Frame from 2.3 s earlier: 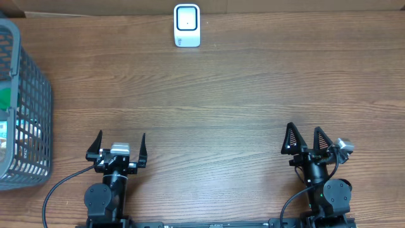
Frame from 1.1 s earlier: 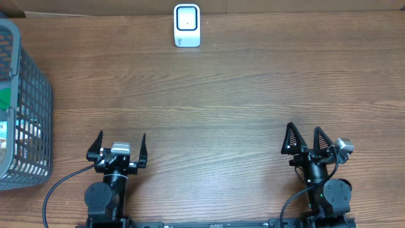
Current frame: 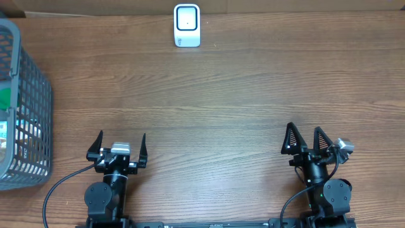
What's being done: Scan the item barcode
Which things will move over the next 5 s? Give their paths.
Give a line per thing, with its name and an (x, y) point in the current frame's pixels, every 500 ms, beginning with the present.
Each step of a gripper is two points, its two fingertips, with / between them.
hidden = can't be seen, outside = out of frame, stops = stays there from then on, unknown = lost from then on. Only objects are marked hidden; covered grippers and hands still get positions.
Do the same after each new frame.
robot's left gripper: (104, 132)/(139, 135) (104, 132)/(139, 135) (104, 132)/(139, 135) (94, 123)/(133, 126) (101, 98)/(139, 103) (119, 90)/(153, 94) (88, 77)/(124, 68) outside outside outside/(1, 113) outside/(10, 126)

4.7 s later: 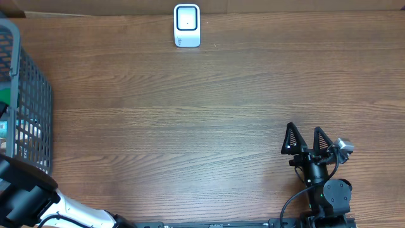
beige and brown snack pouch: (16, 144) (16, 144) (15, 144) (12, 141) (1, 136) hidden (114, 84) (142, 108) (153, 118) stops
robot's left gripper: outside/(6, 117) outside/(18, 131) (14, 152)/(21, 142) (13, 147)/(13, 147) outside outside (131, 77)/(131, 76) (164, 105)/(169, 106) (149, 73)/(182, 73) outside/(20, 45) outside

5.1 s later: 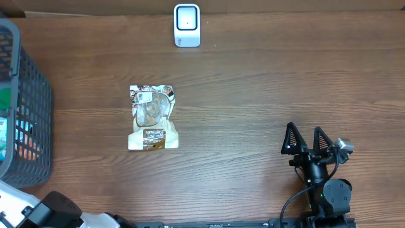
orange tissue pack: (27, 149) (27, 149) (27, 149) (27, 150) (29, 154) (30, 154) (21, 151) hidden (161, 84) (198, 108) (196, 110)
robot's left gripper: outside outside (3, 155)/(21, 131) (17, 156)/(30, 139) (22, 155)/(30, 145) (30, 155)/(30, 154) (5, 141)/(5, 141) (6, 78)/(6, 77) (174, 81)/(174, 81) (198, 105)/(198, 105) (181, 80)/(199, 79)

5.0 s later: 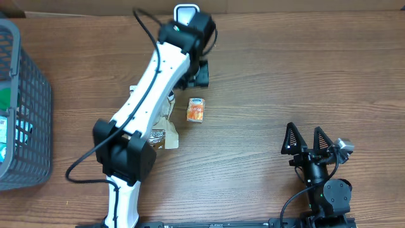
teal tissue pack: (2, 151) (2, 151) hidden hidden (2, 151) (2, 151) hidden hidden hidden hidden (45, 63)
robot's left gripper: (181, 85)/(199, 84) (106, 36)/(140, 28) outside/(17, 37) outside outside outside outside/(9, 139) outside/(5, 145) (4, 158)/(4, 158) outside (49, 77)/(49, 77)

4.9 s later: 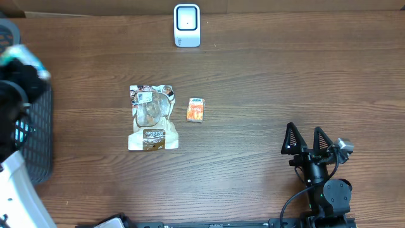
teal tissue pack: (32, 62) (132, 72) (184, 99) (184, 111) (184, 124) stops
robot's left gripper: (32, 76)/(32, 76) (130, 80)/(130, 80) (183, 98)/(184, 98) (189, 106)/(190, 106) (174, 88)/(193, 89) outside/(14, 48) outside outside/(10, 114) (13, 139)/(29, 123) (19, 135)/(19, 135) outside

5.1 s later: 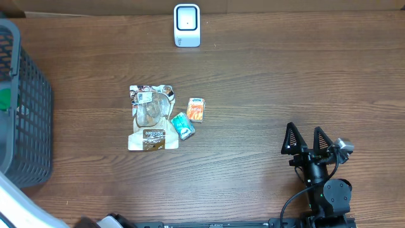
light turquoise soft packet: hidden (27, 65) (120, 70) (179, 104) (178, 109) (178, 115) stops
robot's left gripper: outside (23, 74)/(23, 74) (138, 87)/(138, 87) (181, 115)/(181, 115) (179, 116)/(179, 117) (165, 125)/(181, 127) (73, 40)/(108, 31) outside outside outside outside/(16, 90)

